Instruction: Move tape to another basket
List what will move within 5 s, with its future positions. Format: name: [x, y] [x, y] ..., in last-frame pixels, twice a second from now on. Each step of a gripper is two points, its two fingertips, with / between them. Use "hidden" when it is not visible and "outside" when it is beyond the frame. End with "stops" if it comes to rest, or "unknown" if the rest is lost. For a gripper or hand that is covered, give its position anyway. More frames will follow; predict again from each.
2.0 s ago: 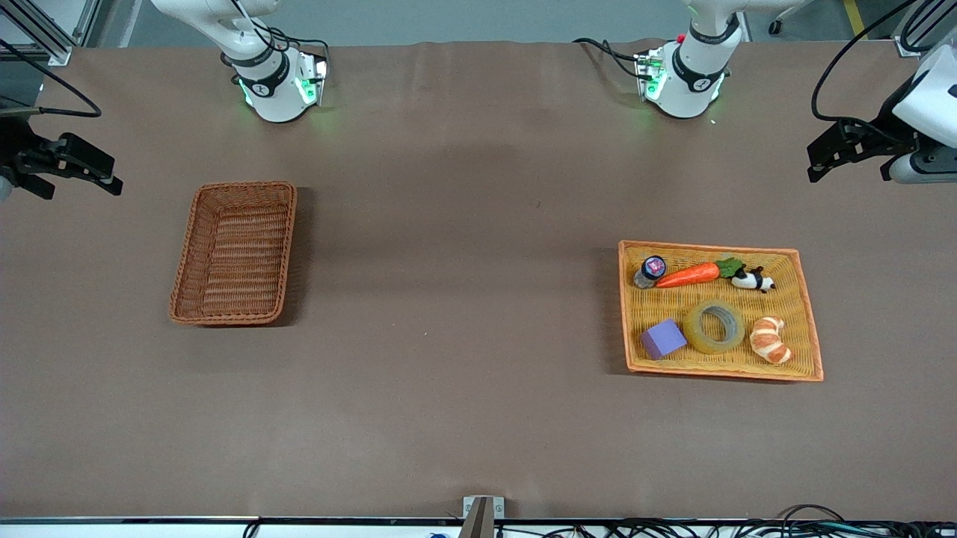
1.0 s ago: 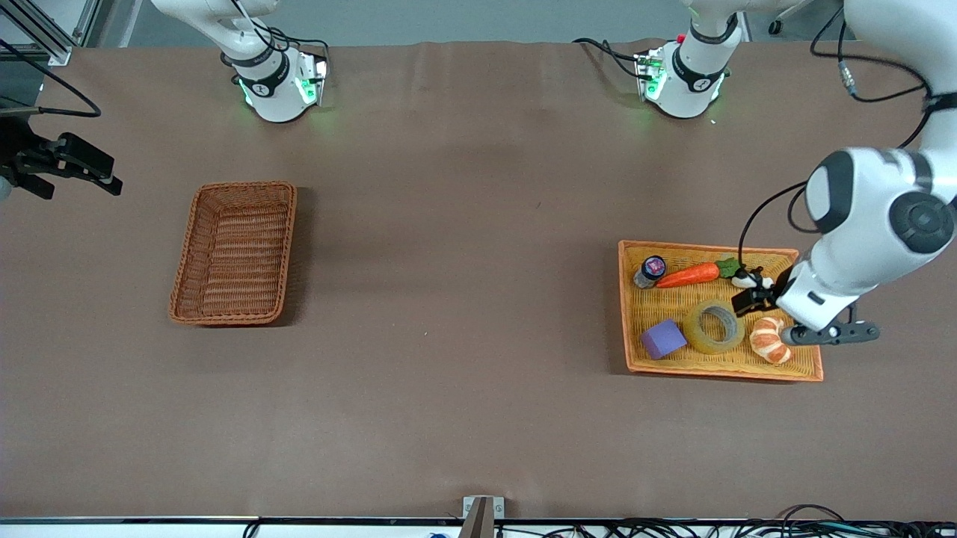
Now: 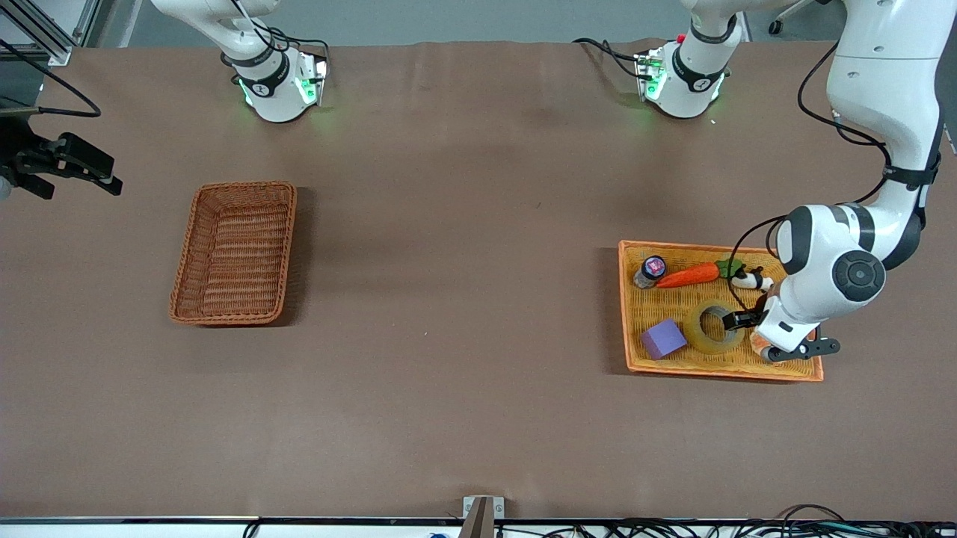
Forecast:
yellow tape roll: [715, 326] [715, 331] [702, 323] [624, 297] [493, 274] [428, 264] stops
robot's left gripper: [730, 326]/[764, 321] [730, 326]/[744, 324] [740, 338]/[750, 337] [618, 282]/[630, 283] [460, 251]/[470, 253] [440, 257]/[449, 258] [427, 261]/[459, 261] [550, 285]/[602, 270] [695, 288]/[754, 271] [755, 267]/[818, 251] [790, 226]/[855, 216]
robot's right gripper: [55, 193]/[118, 190] [55, 193]/[118, 190] [55, 193]/[118, 190] [55, 193]/[117, 190] [55, 192]/[118, 188] [55, 192]/[118, 188] [57, 190]/[119, 187] [133, 191]/[194, 181] [259, 231]/[311, 224] [372, 255]/[415, 254] [380, 279]/[419, 277]

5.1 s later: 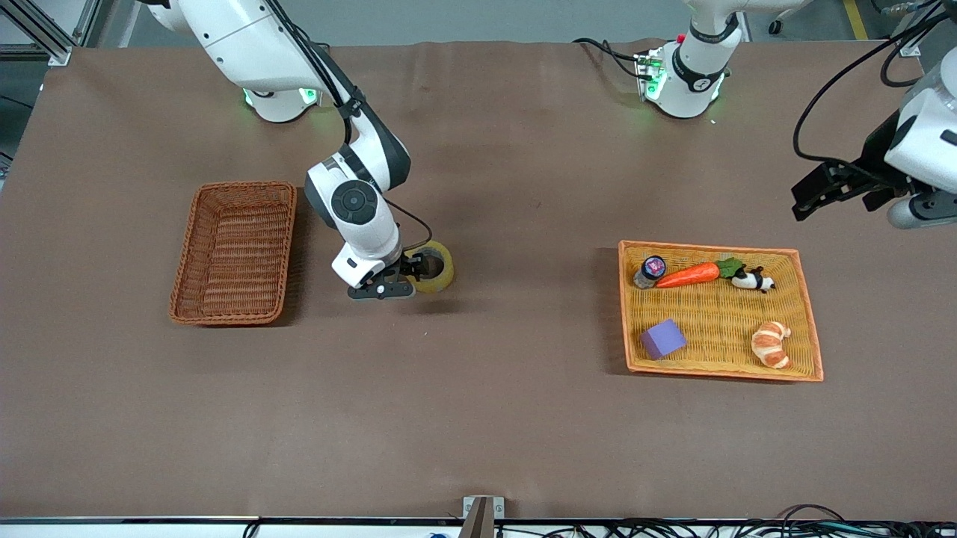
yellow tape roll: [428, 266] [428, 266] [428, 266] [427, 266] [427, 267] [420, 269] [390, 278] [247, 264] [223, 251] [229, 249] [240, 250]
robot's left gripper: [799, 214]/[864, 206] [808, 198]/[875, 194] [802, 197]/[868, 195] [790, 192]/[855, 190] [791, 185]/[856, 183] stops
robot's right gripper: [377, 280]/[416, 278] [379, 282]/[415, 278] [378, 276]/[414, 272] [380, 273]/[417, 269] [386, 276]/[422, 272] [397, 278]/[412, 277] [366, 277]/[375, 278] [214, 267]/[225, 267] [196, 259]/[206, 258] [206, 256]/[215, 255] [216, 257]/[225, 255]

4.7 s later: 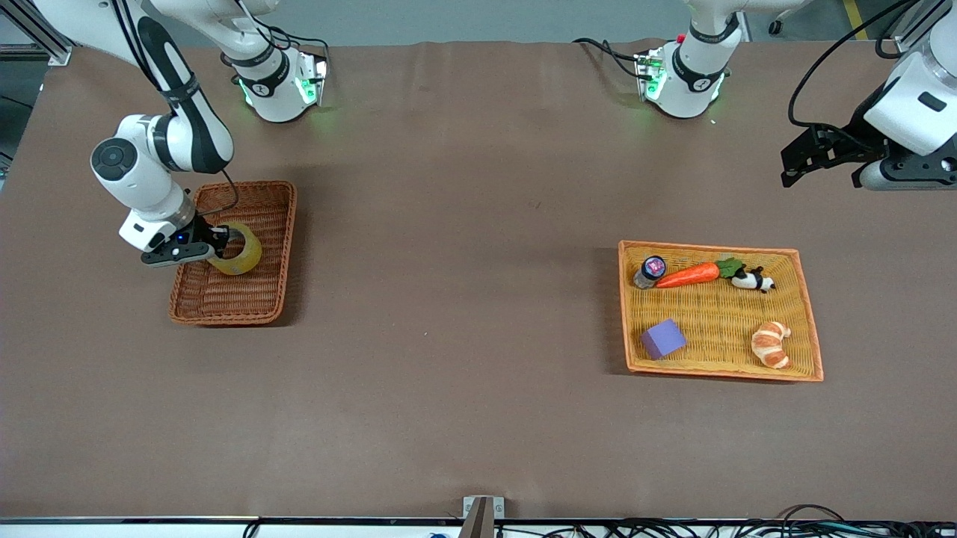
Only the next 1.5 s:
robot's right gripper: [208, 256]/[218, 255] [212, 257]/[230, 254] [146, 258]/[193, 252] [76, 212]/[133, 214]

